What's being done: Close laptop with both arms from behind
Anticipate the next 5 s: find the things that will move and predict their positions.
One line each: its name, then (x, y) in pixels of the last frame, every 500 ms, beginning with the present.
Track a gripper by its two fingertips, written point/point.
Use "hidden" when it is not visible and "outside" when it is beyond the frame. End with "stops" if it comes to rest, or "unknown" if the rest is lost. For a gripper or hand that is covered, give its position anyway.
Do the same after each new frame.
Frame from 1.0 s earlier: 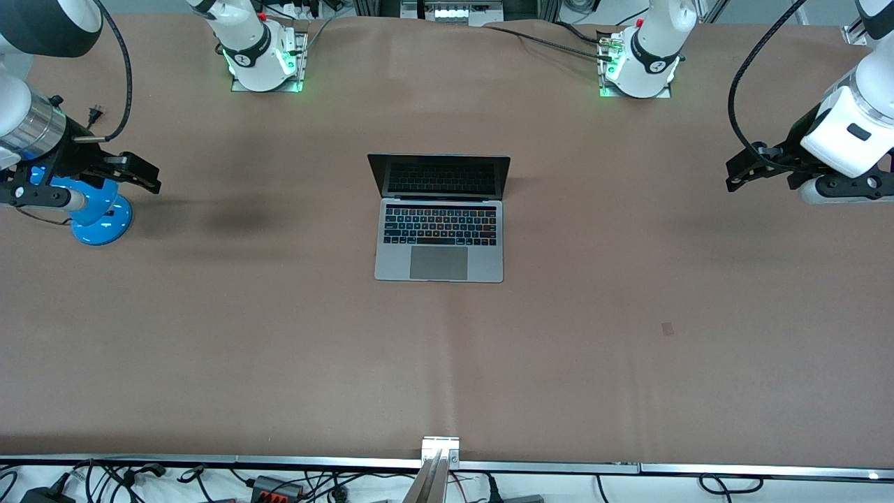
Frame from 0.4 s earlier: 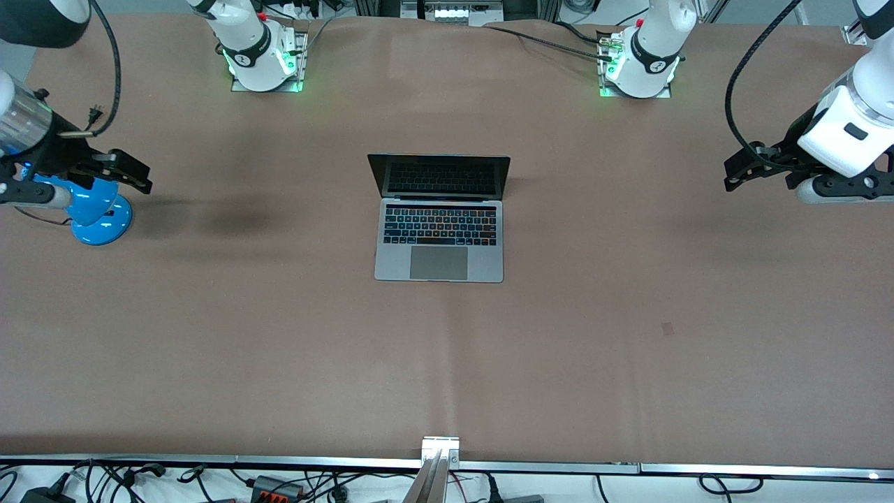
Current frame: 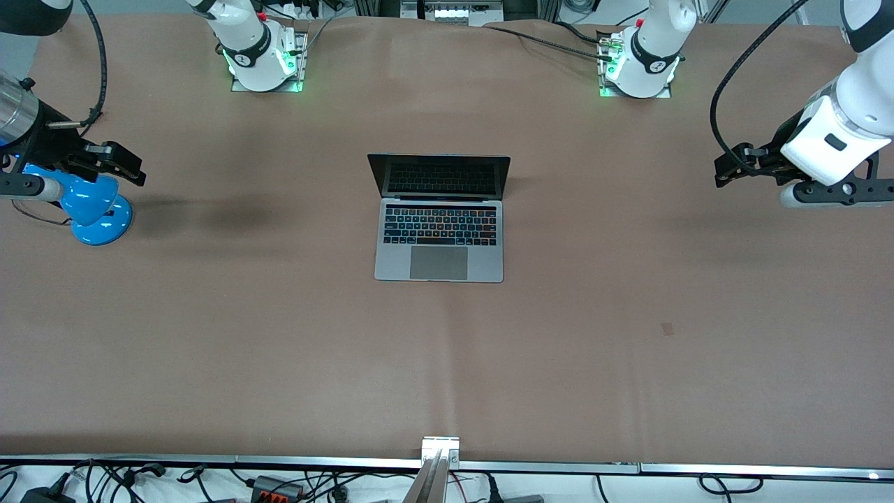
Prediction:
silver laptop: (440, 218) (440, 218) (440, 218) (440, 218) (440, 218) (440, 218) (440, 221) (440, 226) (440, 232) (440, 238) (440, 240)
robot's left gripper: (718, 182)/(774, 181) (714, 192)/(765, 193) (708, 184)/(718, 186) (645, 160)/(646, 160) (590, 120)/(590, 120) (545, 111)/(545, 111) (510, 135)/(511, 135) (491, 167)/(492, 167) (484, 179)/(485, 179) (480, 214)/(481, 214) (480, 245)/(481, 245)
robot's right gripper: (95, 177)/(142, 181) (169, 183)/(173, 183) (258, 176)/(258, 177) (314, 156)/(315, 156) (354, 143)/(354, 143) (378, 141)/(378, 141) (386, 154)/(387, 154) (390, 167)/(390, 167) (395, 189)/(395, 189) (398, 208)/(398, 208) (398, 226)/(399, 226)

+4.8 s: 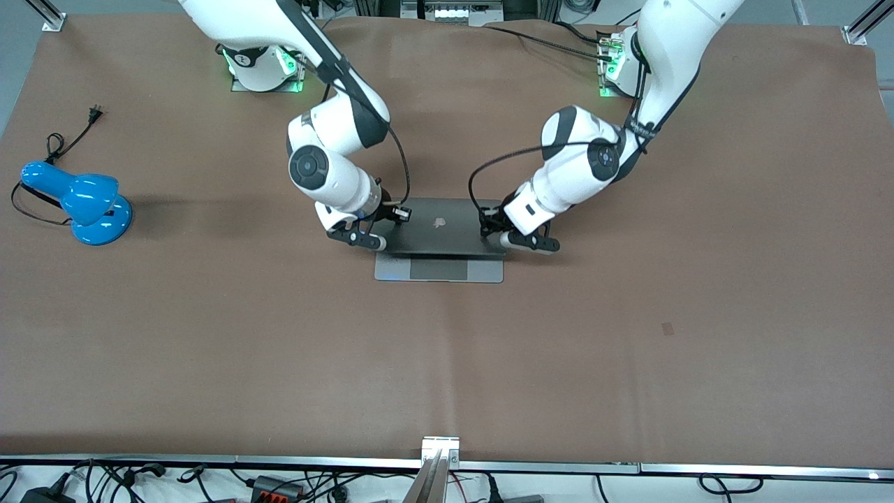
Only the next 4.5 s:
robot's left gripper: (481, 233)/(481, 233) (482, 258)/(482, 258) (482, 265)/(482, 265) (484, 262)/(484, 262) (539, 240)/(540, 240) (626, 228)/(627, 228) (675, 203)/(696, 207) (720, 192)/(776, 195) (737, 172)/(794, 178) (743, 174)/(802, 180)
robot's right gripper: (399, 219)/(399, 219) (400, 234)/(400, 234) (400, 237)/(401, 237) (358, 249)/(359, 249) (249, 230)/(250, 230) (158, 220)/(159, 220) (100, 206)/(117, 204) (73, 182)/(128, 177) (63, 185)/(118, 182) (70, 186)/(125, 182)

